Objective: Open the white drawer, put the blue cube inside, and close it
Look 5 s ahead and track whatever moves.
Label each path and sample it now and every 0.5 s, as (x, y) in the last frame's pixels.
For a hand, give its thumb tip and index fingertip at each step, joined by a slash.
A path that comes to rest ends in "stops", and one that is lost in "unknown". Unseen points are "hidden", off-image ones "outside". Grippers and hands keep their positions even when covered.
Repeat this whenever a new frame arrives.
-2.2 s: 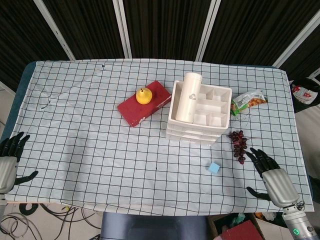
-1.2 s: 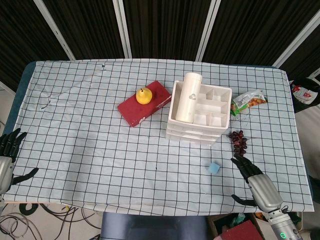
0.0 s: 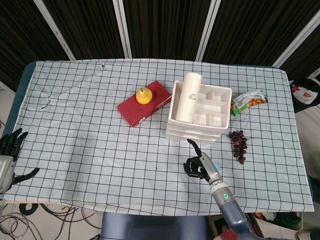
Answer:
white drawer organizer: (198, 112) (198, 112) (198, 112) (197, 112) (195, 113) (195, 115) (195, 115) (195, 115) (195, 115) (194, 116) (194, 118)
translucent white drawer: (197, 119) (197, 119) (197, 119) (195, 119) (193, 122) (191, 127) (191, 127) (191, 127) (191, 129) (188, 133) (186, 136)
right robot hand: (185, 164)/(187, 140) (181, 154)/(187, 132) (183, 149)/(188, 130) (181, 147)/(184, 131) (179, 150)/(181, 134) (176, 160)/(180, 140) (174, 169)/(177, 145) (185, 160)/(188, 136) (191, 156)/(191, 138) (188, 162)/(188, 142) (196, 167)/(199, 141)

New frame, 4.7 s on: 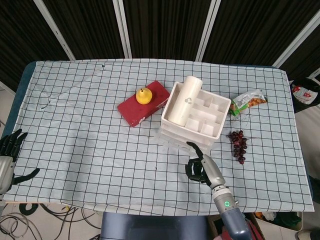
blue cube: hidden hidden (214, 168) (214, 168) (214, 168) (214, 168) (214, 167) (210, 169) (226, 164) (208, 158) (199, 149)
right robot hand: (186, 165)/(187, 143) (203, 168)/(207, 141) (225, 175)/(234, 145) (225, 183)/(231, 159) (216, 182)/(221, 162) (213, 175)/(218, 158) (213, 173)/(216, 163) (210, 173)/(214, 164) (226, 170)/(230, 159) (208, 165)/(211, 152) (199, 156)/(202, 144)

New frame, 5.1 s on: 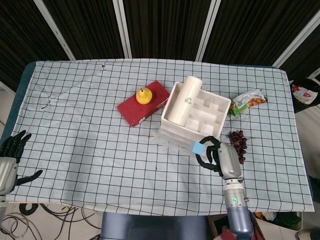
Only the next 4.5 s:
blue cube: (197, 148) (199, 144) (200, 149) (200, 149) (200, 149) (200, 149) (200, 149) (202, 140) hidden hidden
translucent white drawer: (186, 136) (186, 136) (186, 136) (186, 136) (186, 136) (186, 136) (186, 136) (190, 125) (194, 121) (194, 121)
right robot hand: (197, 155)/(201, 143) (198, 151)/(202, 139) (198, 151)/(202, 135) (198, 161)/(200, 157) (188, 179)/(189, 177) (170, 178)/(171, 177) (158, 164)/(158, 163) (171, 148)/(173, 146) (179, 146)/(180, 145) (198, 162)/(199, 160)

